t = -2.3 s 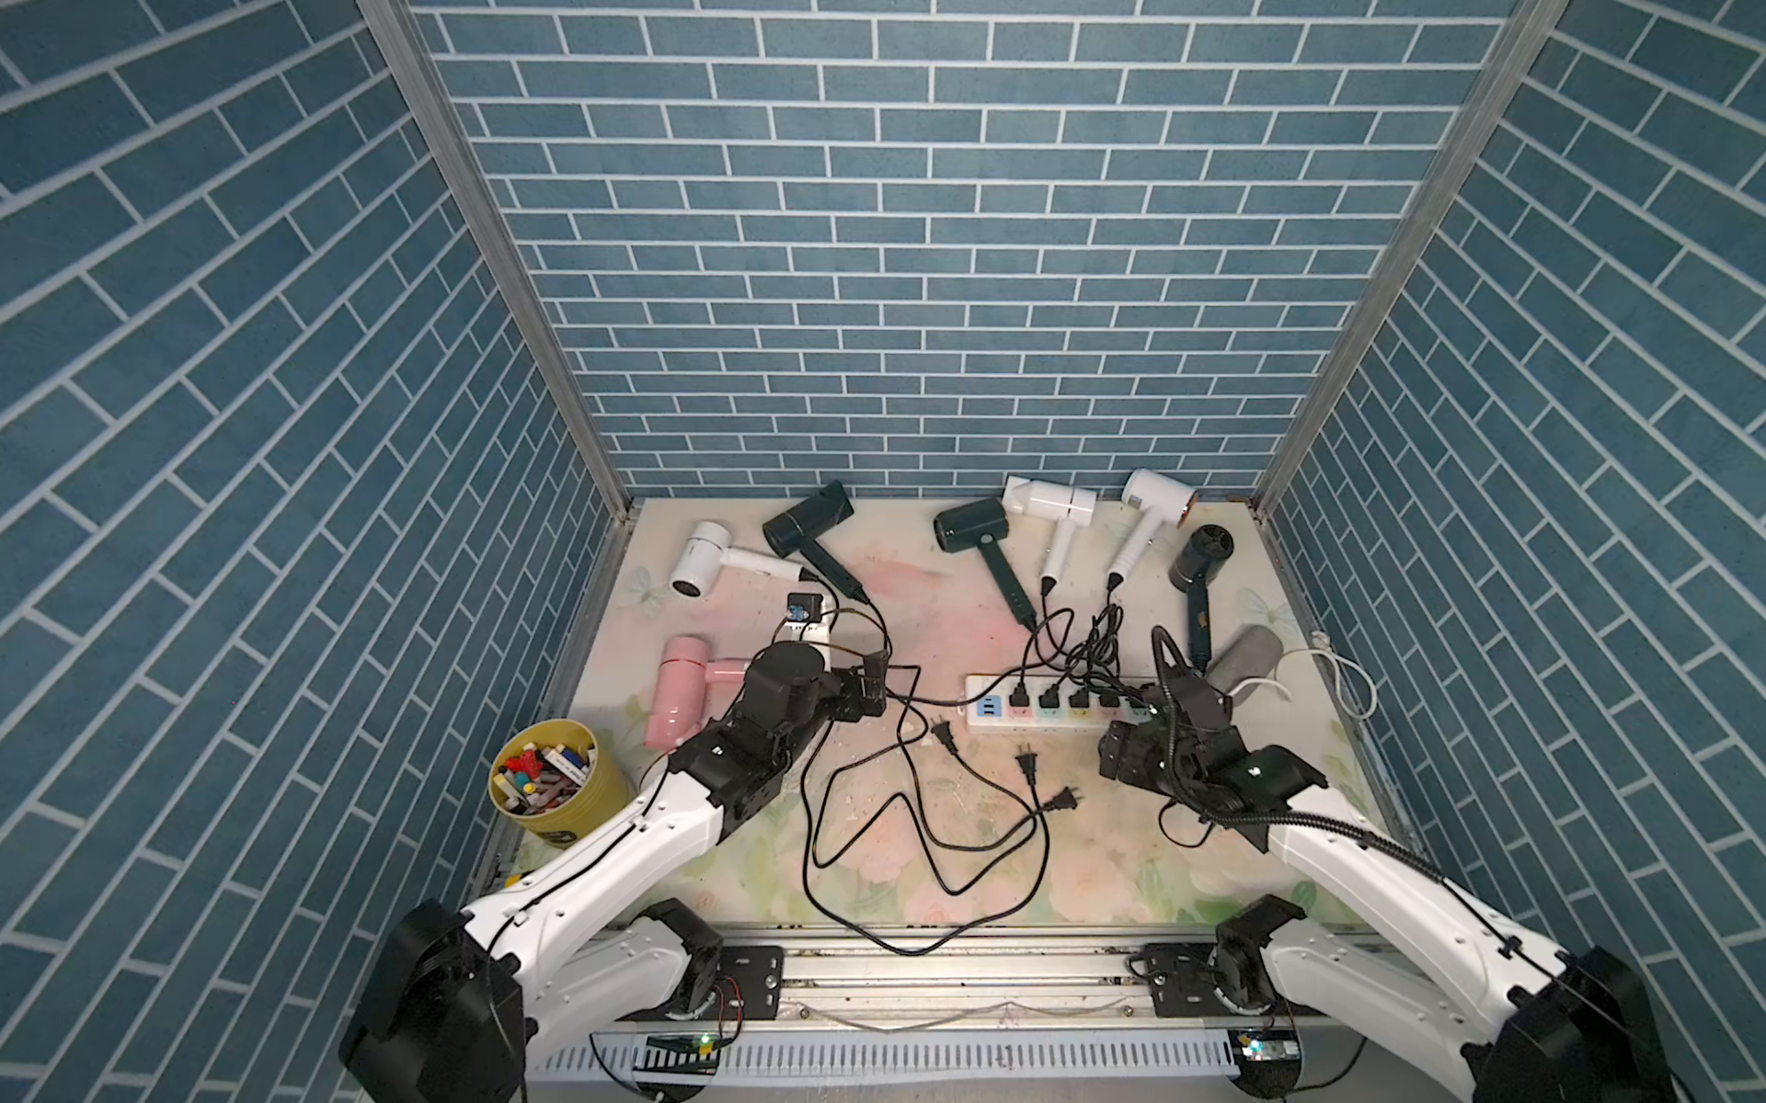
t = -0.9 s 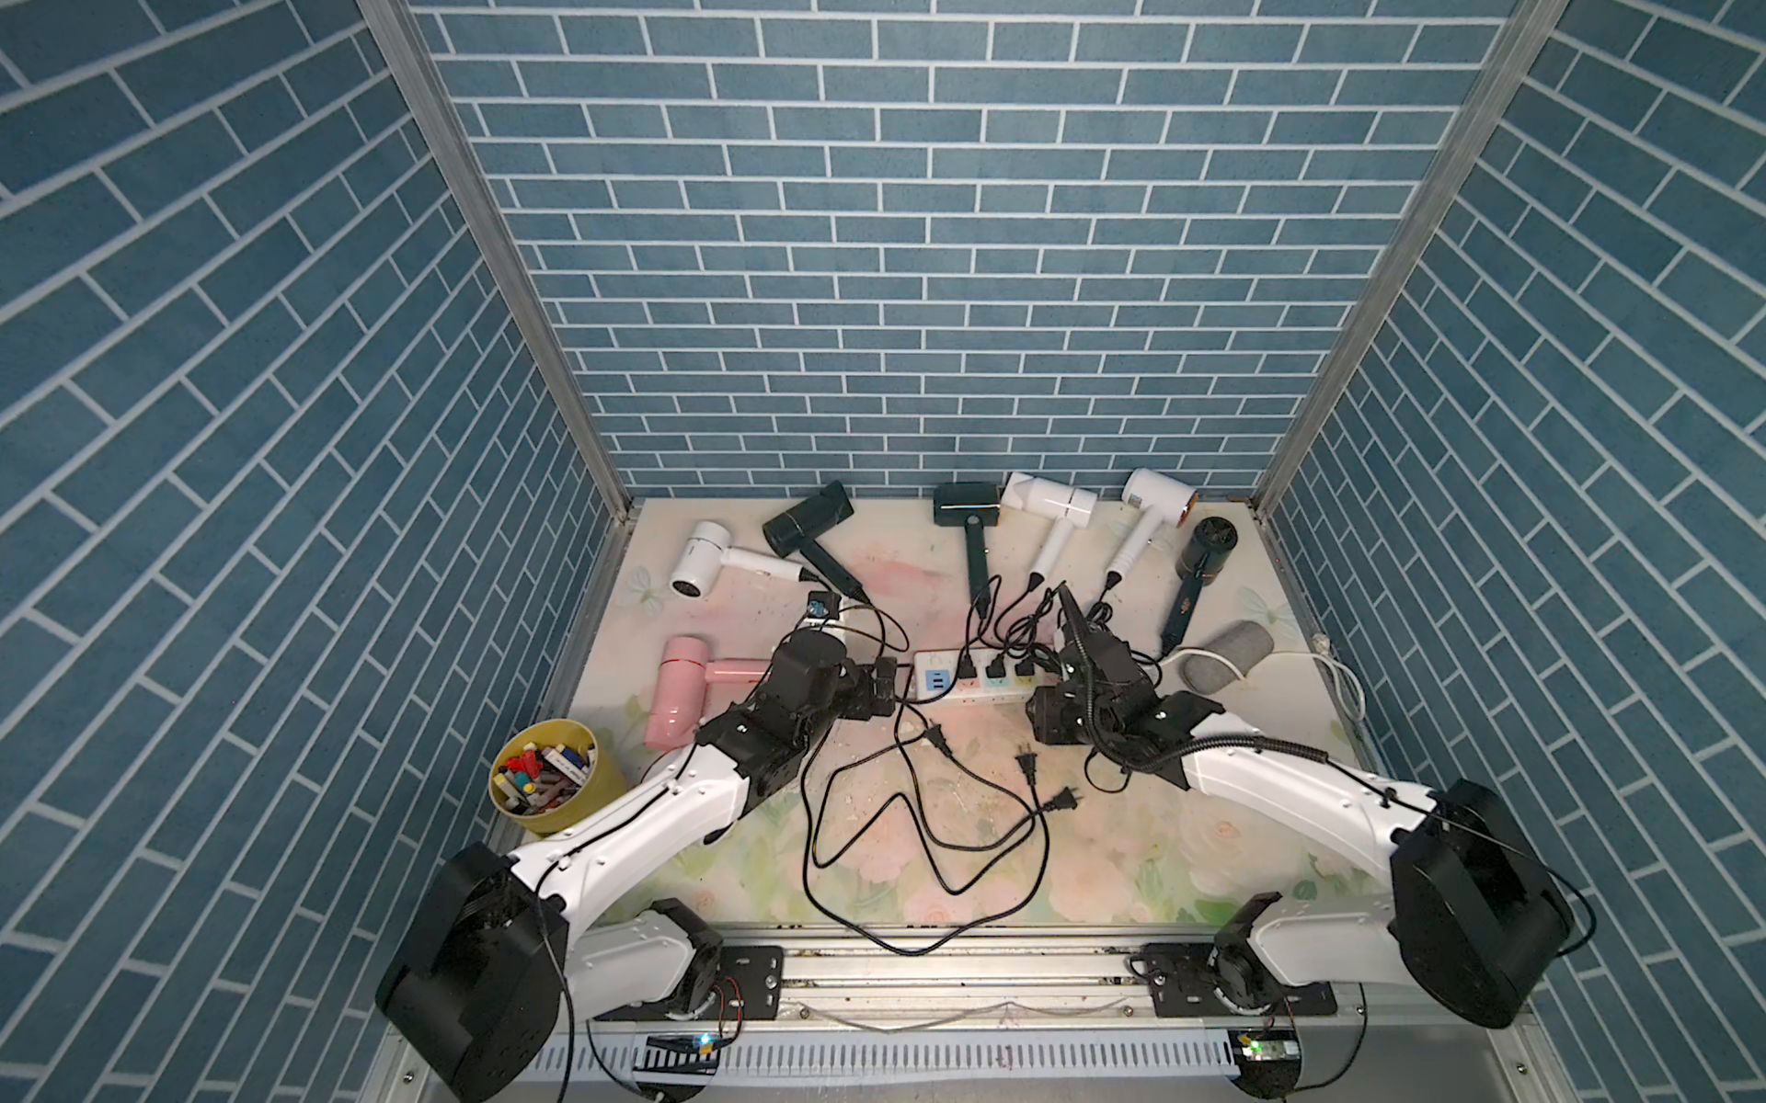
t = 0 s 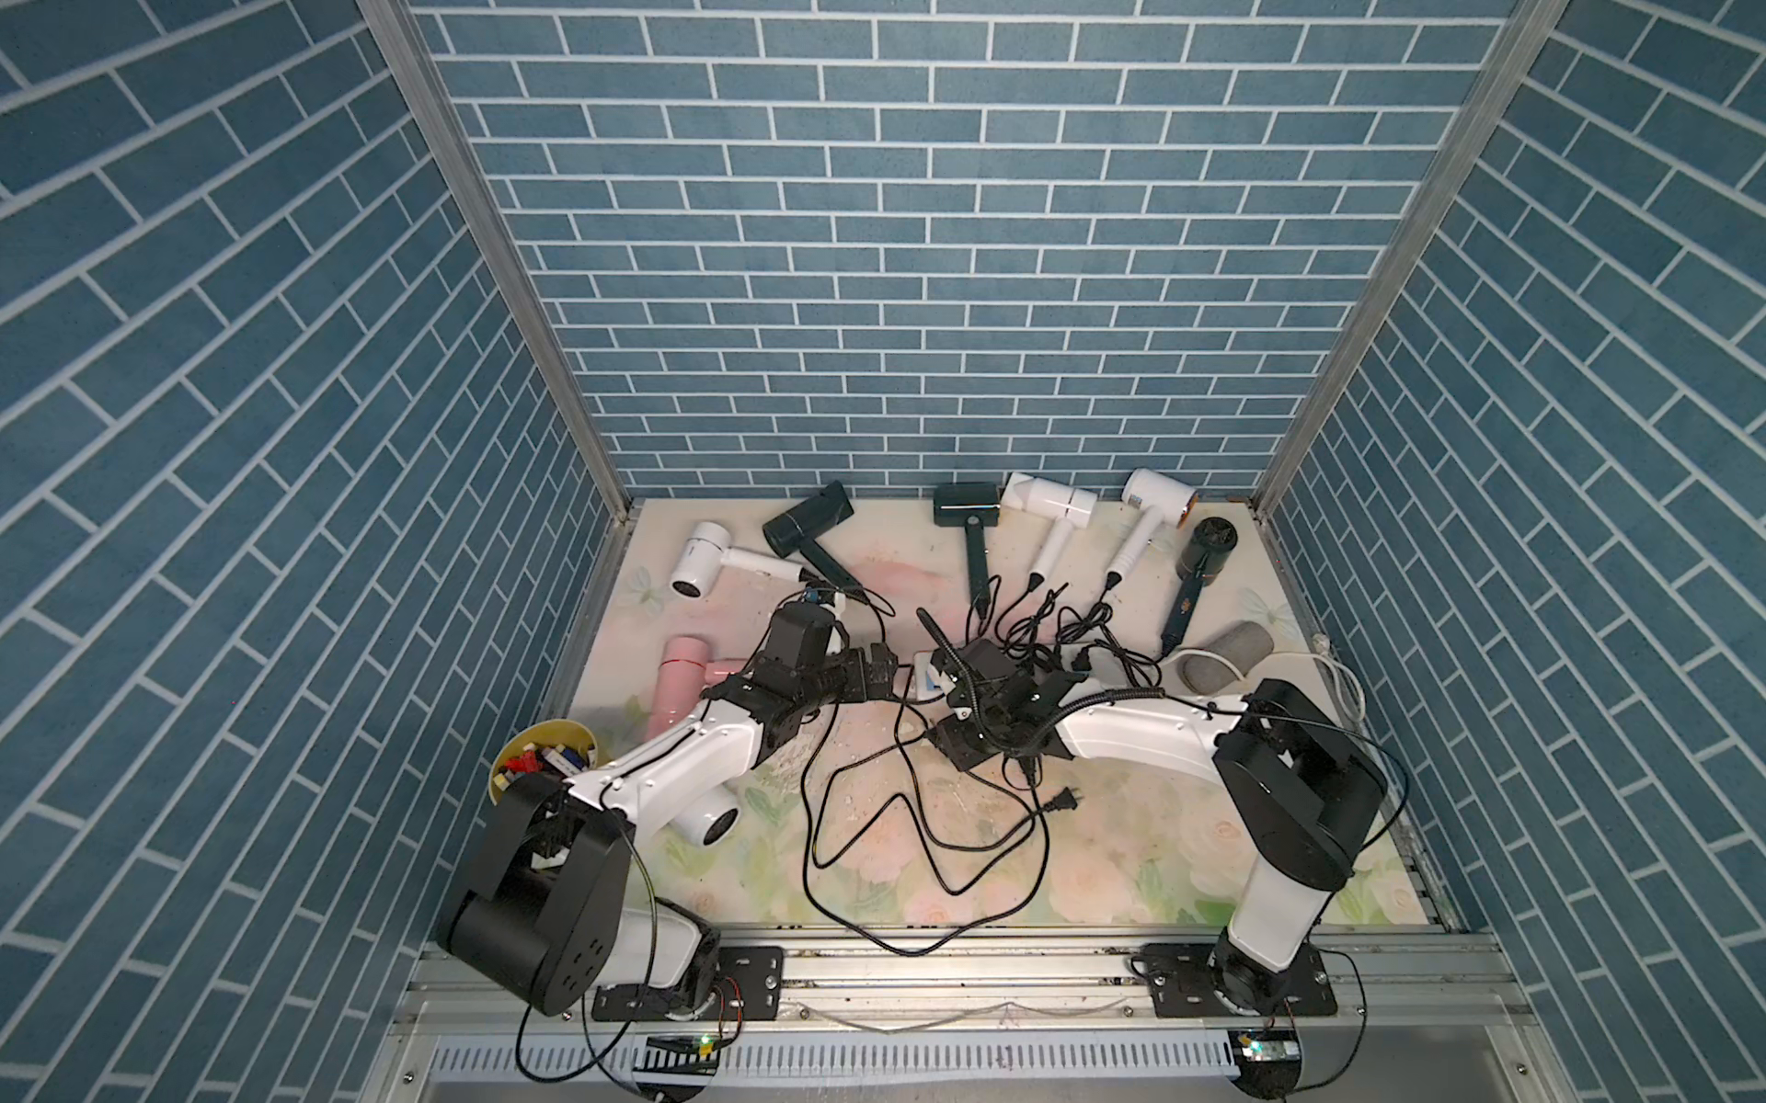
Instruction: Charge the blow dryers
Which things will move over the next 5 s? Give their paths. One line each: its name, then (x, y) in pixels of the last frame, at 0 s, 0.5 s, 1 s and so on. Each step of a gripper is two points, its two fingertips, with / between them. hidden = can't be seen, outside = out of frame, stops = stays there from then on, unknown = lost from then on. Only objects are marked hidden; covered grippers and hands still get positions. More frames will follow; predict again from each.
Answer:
black plug: (938, 736) (941, 736) (952, 736) (986, 736) (1000, 730) (1004, 726) (996, 730) (987, 726) stops
robot's left gripper: (834, 663)/(895, 659) (835, 663)/(895, 659) (841, 656)/(901, 653) (880, 623)/(936, 619) (903, 638)/(947, 631) (914, 664)/(950, 655) (911, 663)/(947, 656) (924, 655)/(954, 649) stops
robot's right gripper: (939, 748)/(960, 735) (936, 751)/(947, 744) (956, 748)/(961, 745) (993, 752)/(999, 750) (1000, 743)/(1005, 742) (1008, 738)/(1014, 737) (996, 746)/(1001, 744) (985, 741)/(991, 740) stops

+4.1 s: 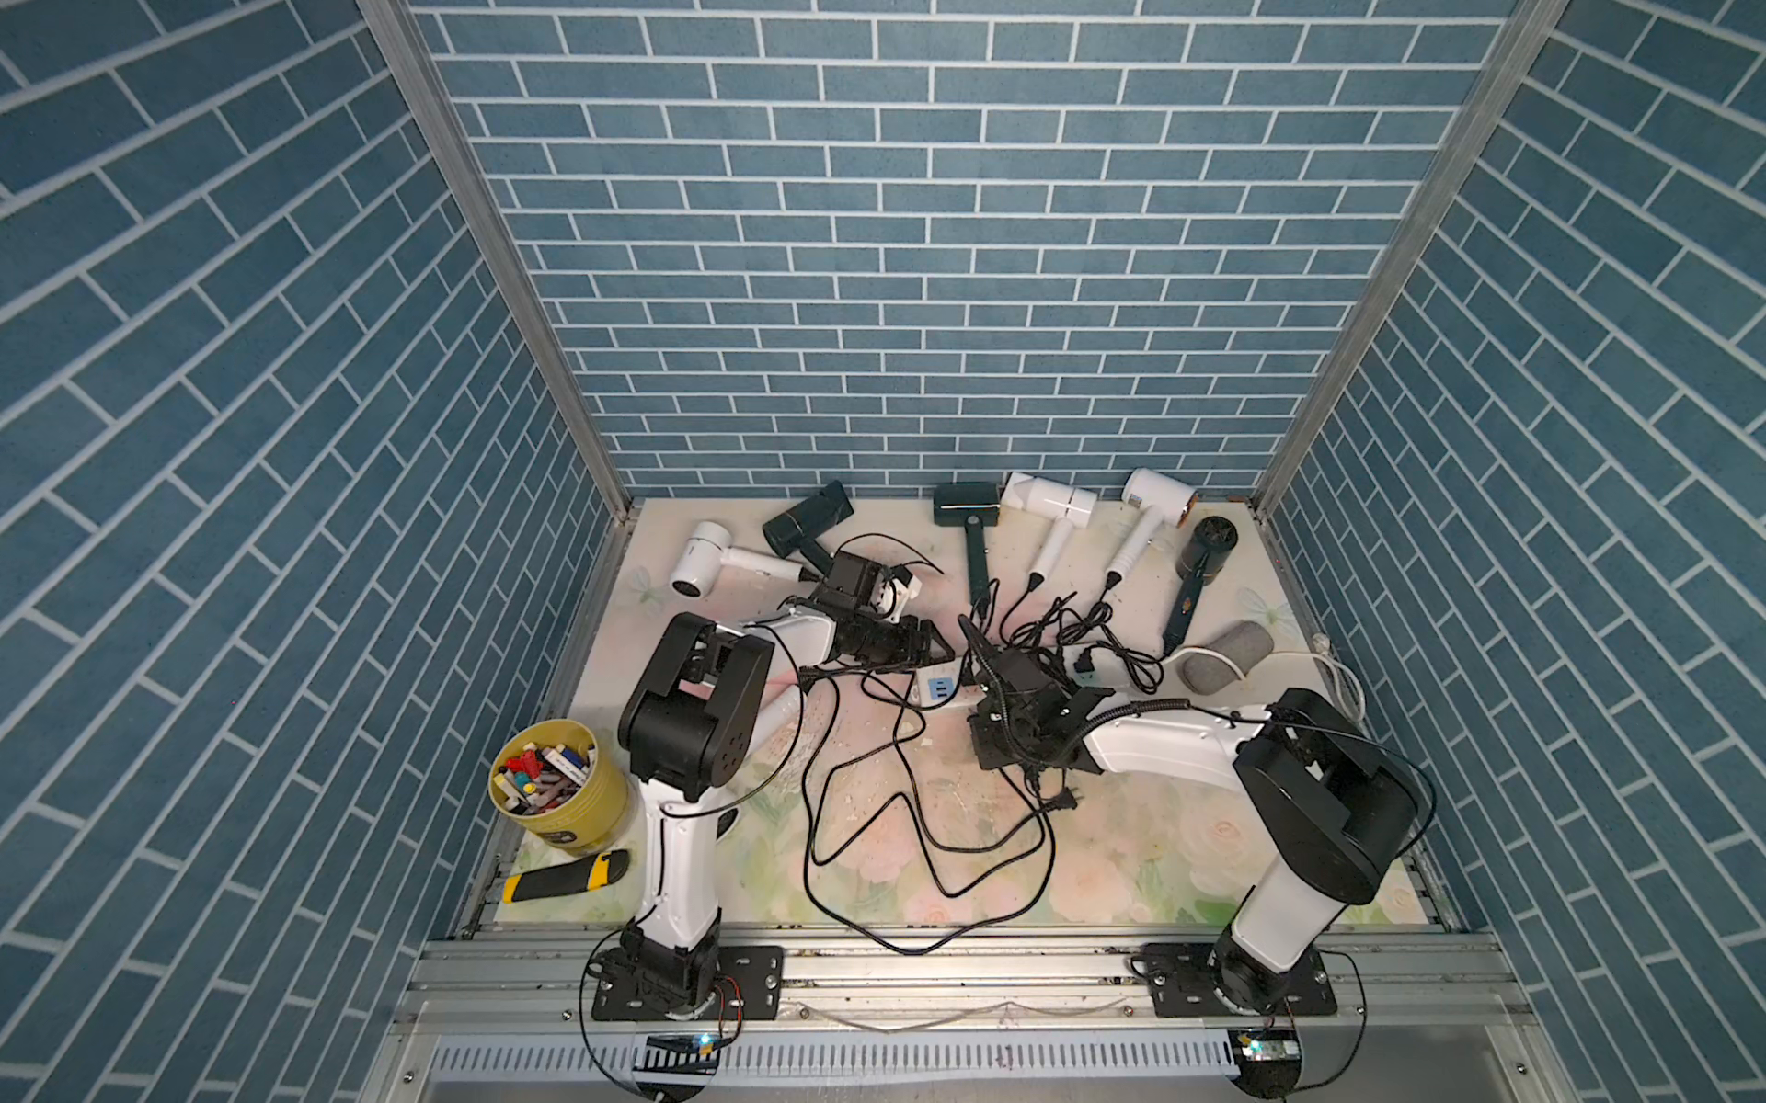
black plug: (1029, 767) (1029, 767) (1029, 767) (1029, 767) (1029, 767) (1029, 767) (1029, 767) (1029, 767) (1029, 768) (1050, 761) (1085, 747)
robot's left gripper: (925, 660)/(954, 654) (926, 662)/(955, 658) (927, 663)/(956, 661) (928, 662)/(956, 661) (928, 662)/(956, 661) (927, 657)/(955, 657) (915, 634)/(955, 630) (874, 605)/(929, 598) (832, 676)/(893, 674) stops
robot's right gripper: (981, 738)/(987, 737) (982, 737)/(988, 735) (985, 735)/(990, 734) (985, 732)/(991, 731) (982, 725)/(988, 724) (980, 719)/(985, 718) (981, 695)/(1010, 692) (1034, 741)/(1070, 738) (1034, 801)/(1066, 797) (1041, 792)/(1068, 791) (1082, 776)/(1112, 779)

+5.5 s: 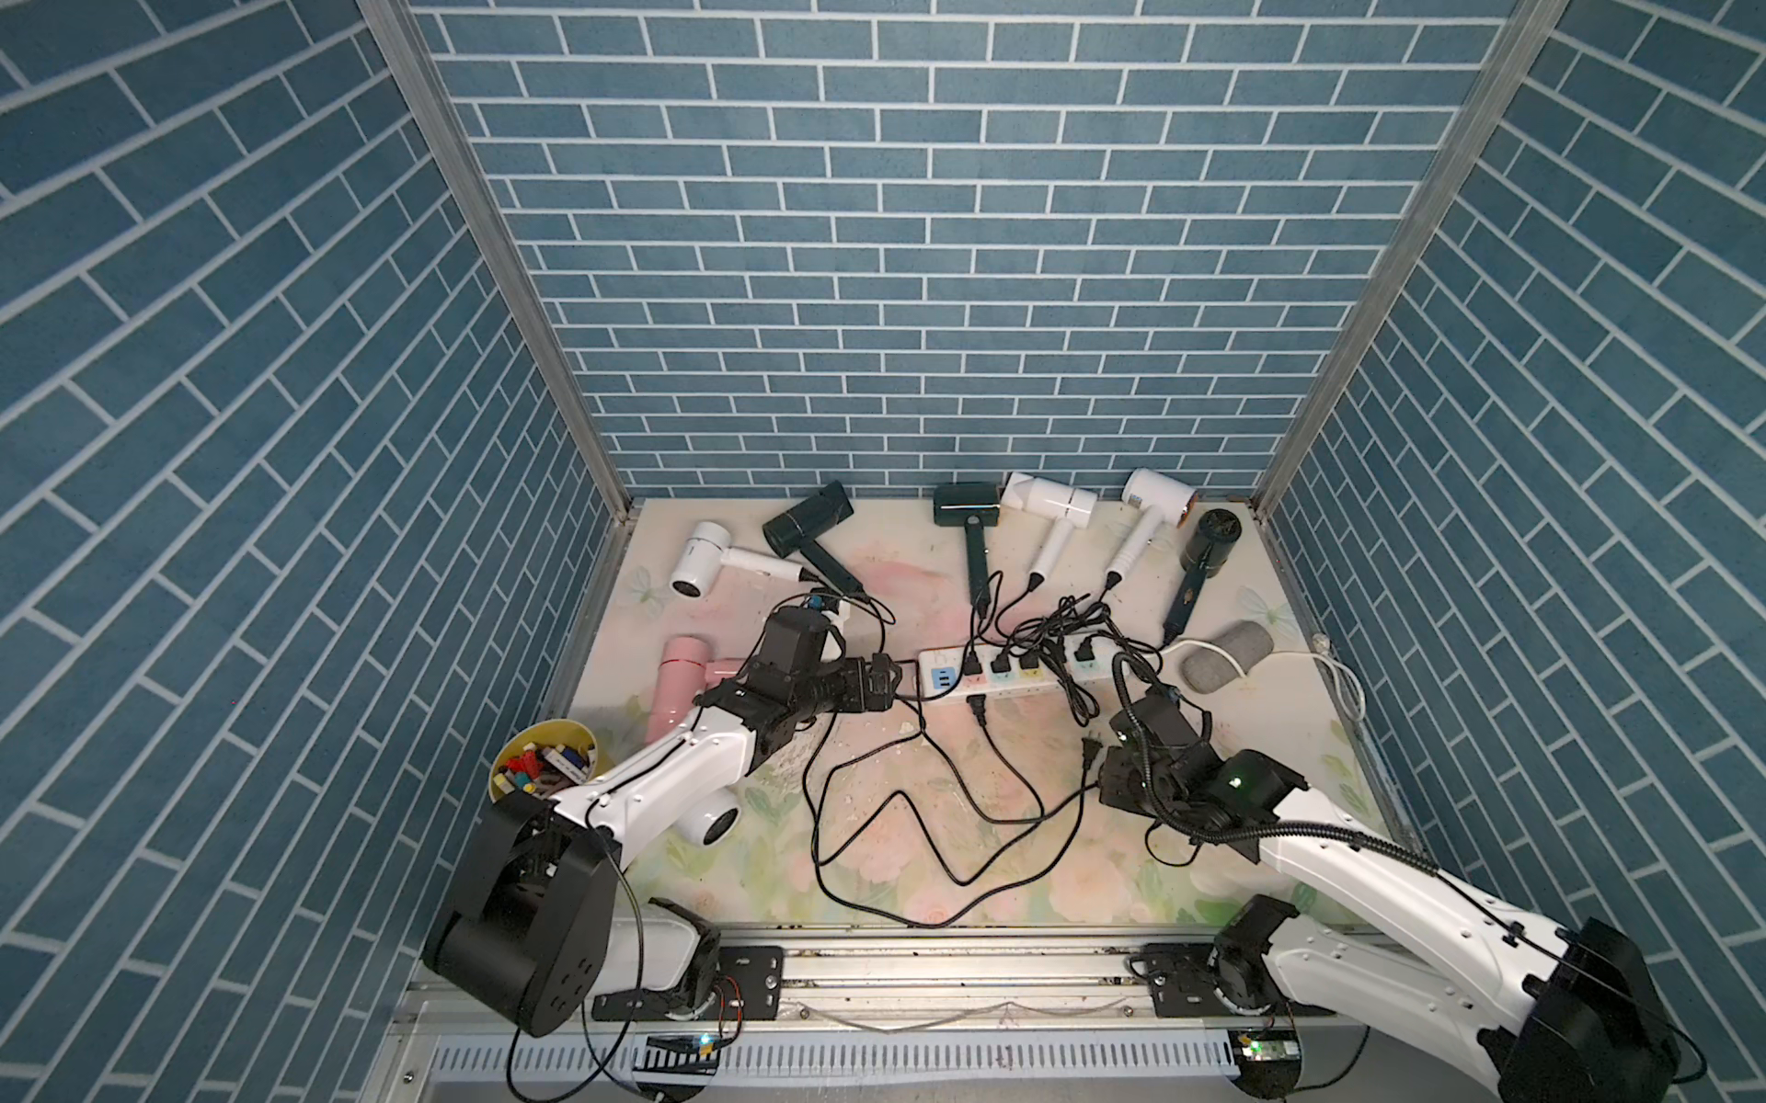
black plug: (1090, 750) (1090, 750) (1063, 733) (1052, 737) (1051, 742) (1060, 746) (1046, 746) (1020, 742) (1016, 737) (1011, 732) (1004, 728)
robot's right gripper: (1102, 773)/(1138, 783) (1106, 785)/(1138, 802) (1080, 775)/(1107, 789) (1093, 779)/(1107, 787) (1091, 780)/(1104, 788) (1113, 765)/(1117, 767) (1036, 755)/(1040, 754) (1015, 759)/(1027, 756) (1013, 750)/(1049, 745) (1014, 745)/(1045, 747) (1019, 748)/(1035, 749)

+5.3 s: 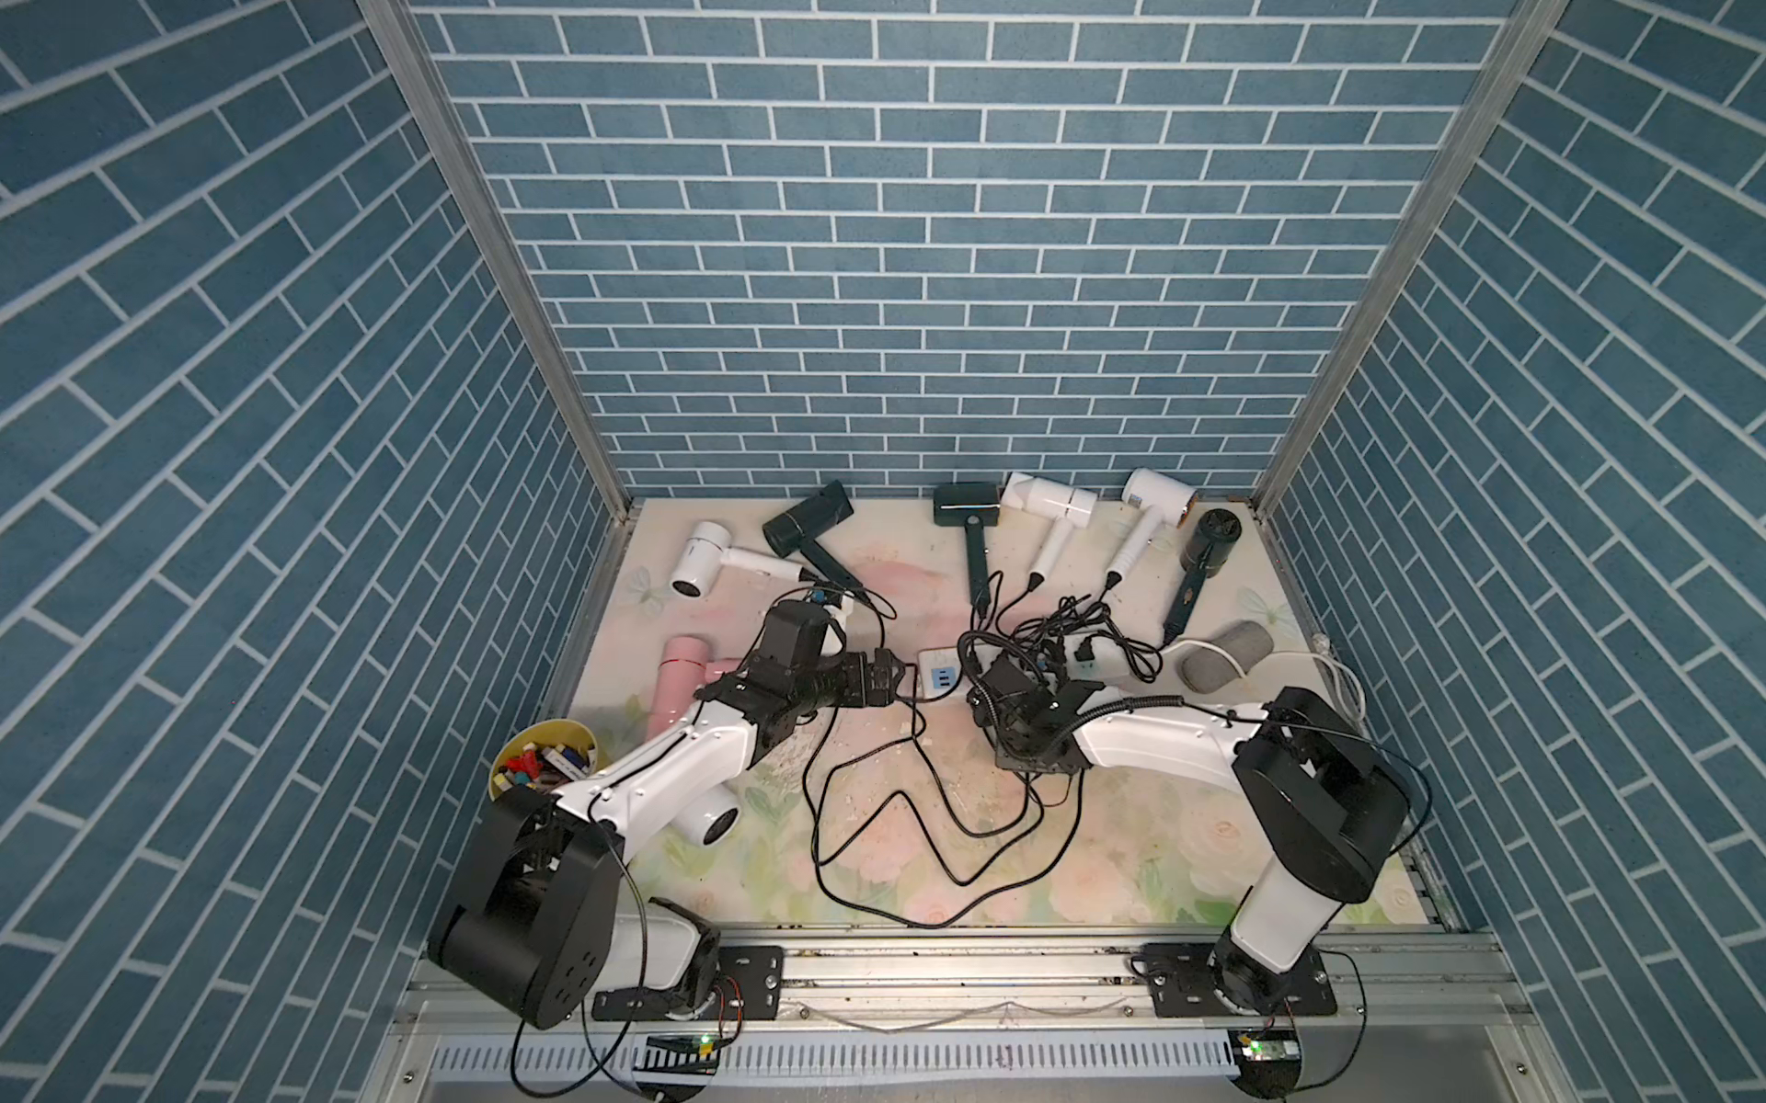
robot's left gripper: (843, 665)/(903, 666) (876, 634)/(917, 631) (905, 627)/(937, 623) (939, 623)/(969, 620) (959, 624)/(986, 622) (963, 627)/(989, 624) (964, 627)/(990, 624) (966, 628)/(991, 625) (968, 628)/(992, 626) (978, 641)/(1002, 641) (979, 645)/(1002, 647)
robot's right gripper: (1026, 747)/(1034, 748) (1024, 737)/(1032, 736) (1012, 736)/(1019, 735) (1008, 725)/(1015, 724) stops

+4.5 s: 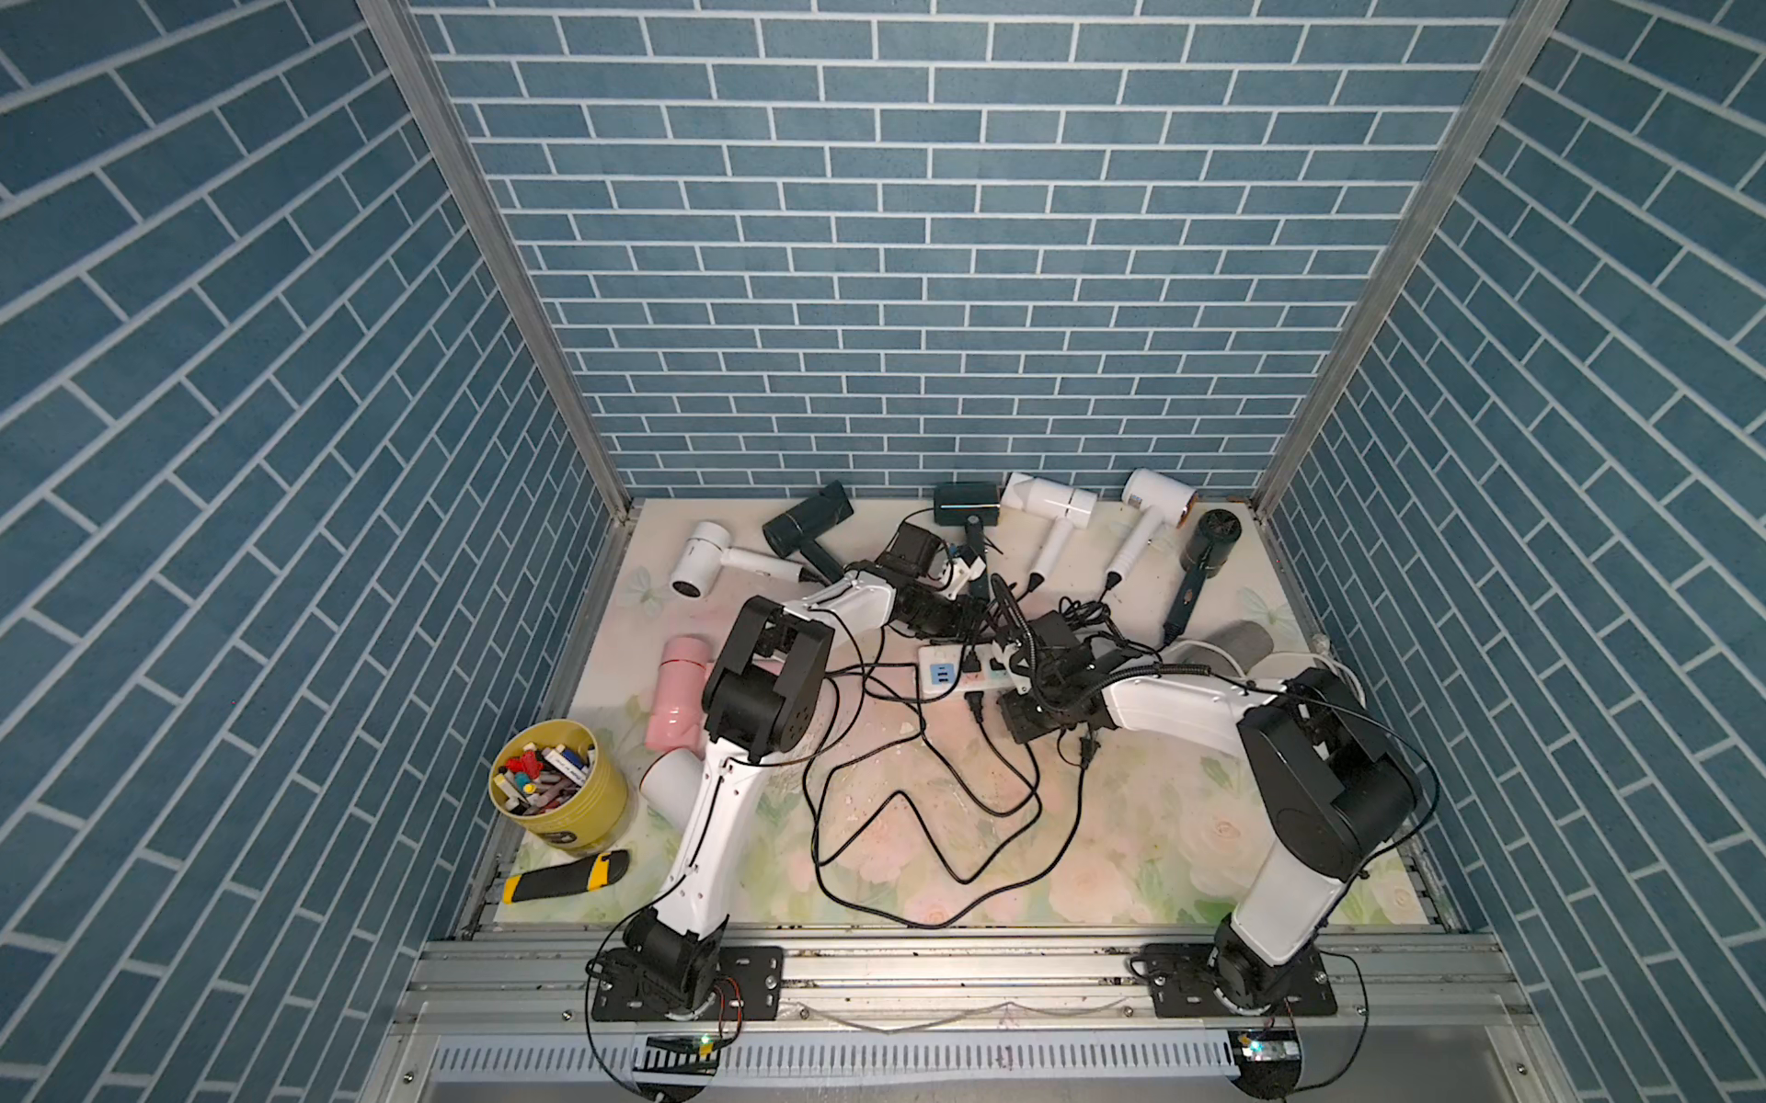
robot's left gripper: (978, 641)/(1002, 641) (979, 645)/(1002, 647) (982, 651)/(1005, 653) (983, 654)/(1006, 655) (983, 654)/(1006, 655) (984, 654)/(1006, 656) (985, 651)/(1007, 654) (986, 651)/(1008, 654) (967, 657)/(989, 659) (944, 660)/(976, 660) (891, 675)/(944, 670)
robot's right gripper: (1010, 718)/(1017, 715) (1018, 719)/(1024, 716) (1030, 714)/(1036, 711) (1034, 717)/(1041, 713) (1035, 715)/(1041, 711) (1037, 711)/(1043, 707) (1036, 700)/(1042, 696) (1034, 700)/(1041, 697) (1016, 708)/(1022, 704) (1012, 709)/(1026, 702) (1055, 699)/(1104, 687)

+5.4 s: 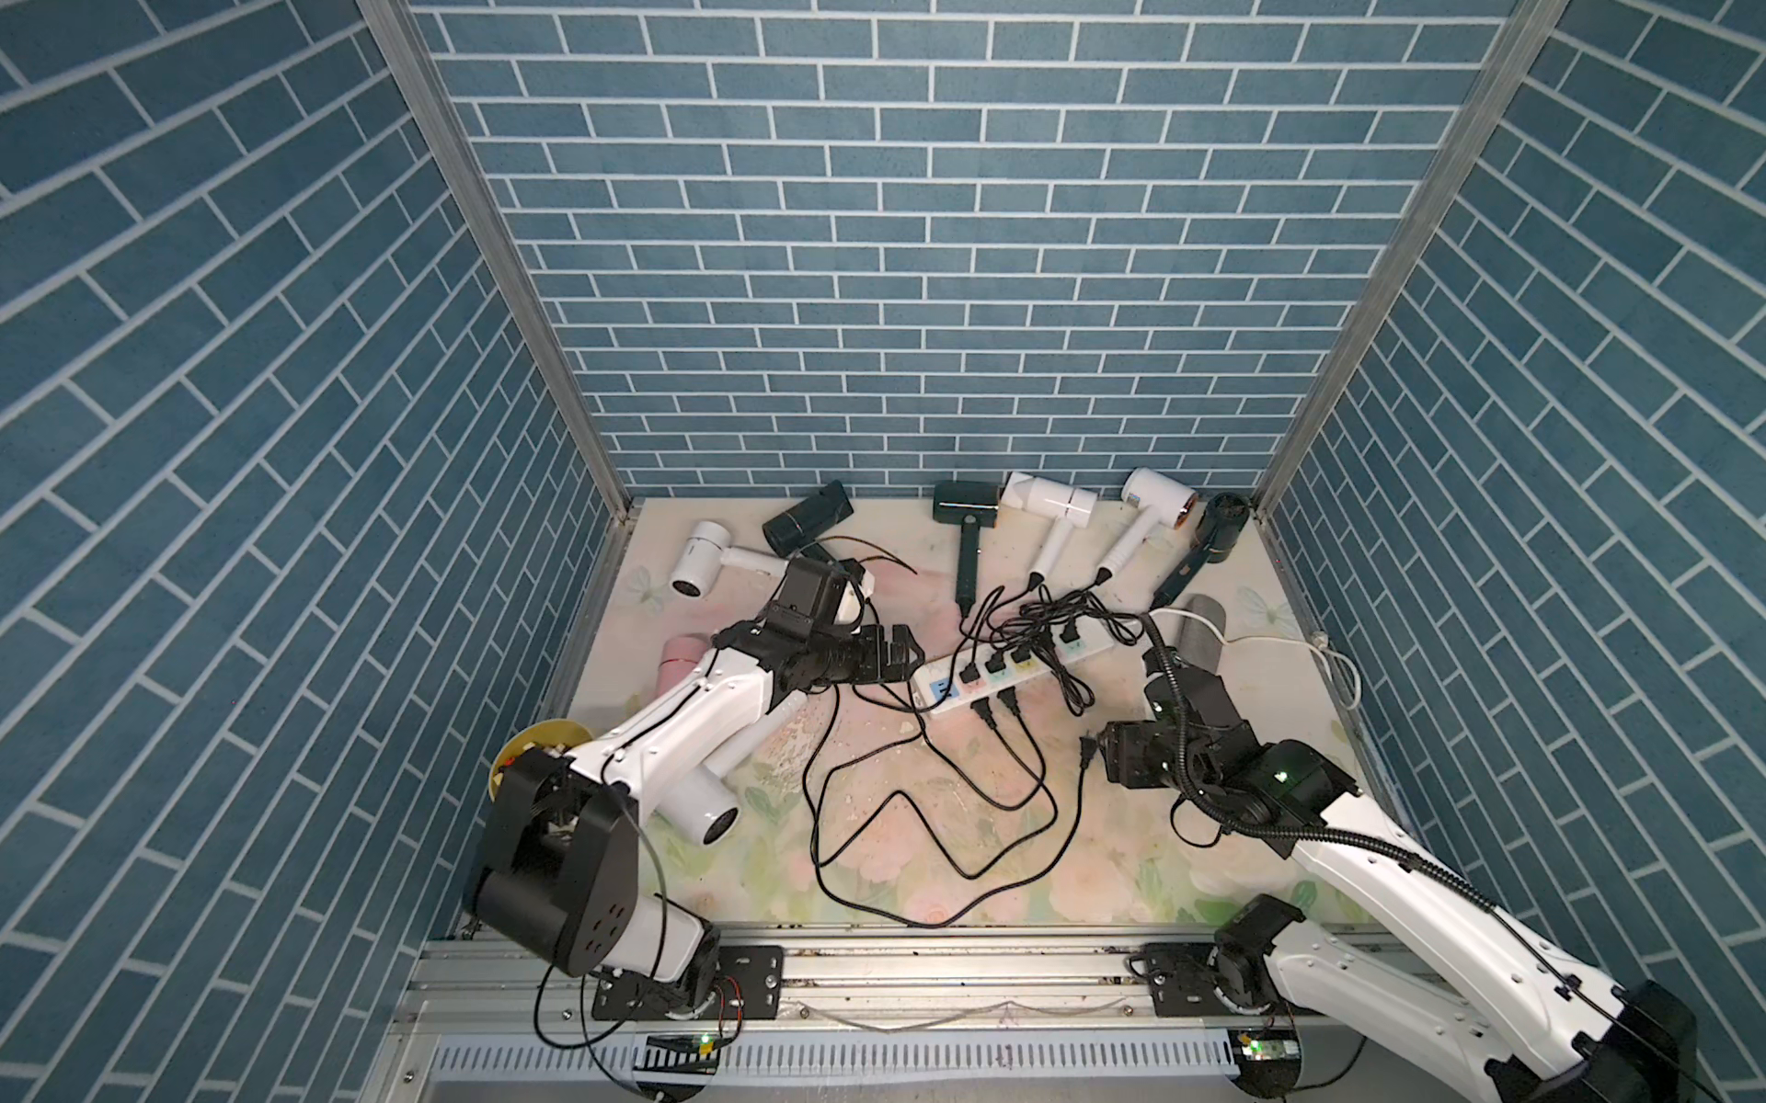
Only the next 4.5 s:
black plug: (1087, 747) (1087, 747) (1073, 750) (1068, 750) (1060, 737) (1037, 693) (1014, 656) (1009, 656) stops
robot's left gripper: (864, 661)/(923, 656) (855, 683)/(917, 688) (855, 671)/(918, 676) (857, 669)/(919, 675) (871, 670)/(931, 678) (933, 654)/(978, 661) (981, 657)/(1009, 657) (1001, 670)/(1015, 668) stops
robot's right gripper: (1101, 740)/(1150, 740) (1102, 778)/(1140, 779) (1078, 767)/(1109, 766) (1074, 754)/(1083, 754) (1062, 748)/(1072, 746) (1038, 699)/(1046, 696) (1014, 674)/(1020, 669) (1012, 680)/(1019, 675) (1010, 686)/(1016, 682) (1007, 695)/(1013, 690)

